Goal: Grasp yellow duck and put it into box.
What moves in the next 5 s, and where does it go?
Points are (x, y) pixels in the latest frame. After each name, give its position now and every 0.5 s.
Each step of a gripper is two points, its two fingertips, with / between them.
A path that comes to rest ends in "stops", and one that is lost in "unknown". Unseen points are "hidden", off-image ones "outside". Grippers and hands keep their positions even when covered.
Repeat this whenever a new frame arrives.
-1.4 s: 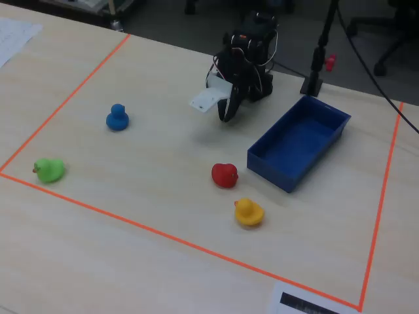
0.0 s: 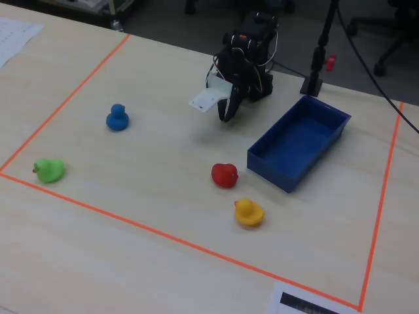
yellow rubber duck: (249, 213) (249, 213) (249, 213) (249, 213) (249, 213) (249, 213) (249, 213) (249, 213) (249, 212) (250, 204) (261, 170)
gripper: (223, 121)/(223, 121) (223, 121)/(223, 121) (223, 121)/(223, 121) (223, 121)/(223, 121) (223, 121)/(223, 121) (222, 104)/(243, 114) (221, 136)/(246, 149) (228, 178)/(253, 193) (236, 197)/(261, 212) (235, 209)/(243, 215) (230, 142)/(233, 144)

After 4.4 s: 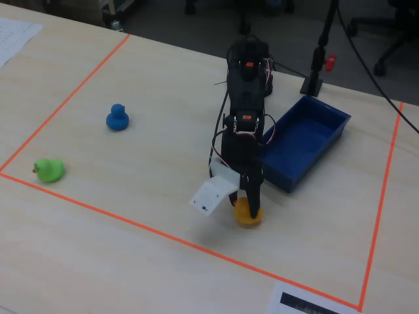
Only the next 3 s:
yellow rubber duck: (248, 211) (259, 177) (269, 143) (280, 109) (301, 124) (295, 147) (295, 147)
gripper: (235, 209)/(251, 219) (234, 168)/(237, 170) (235, 101)/(238, 102) (271, 113)/(275, 115) (293, 129)/(297, 131) (281, 126)/(291, 129) (235, 121)/(235, 121)

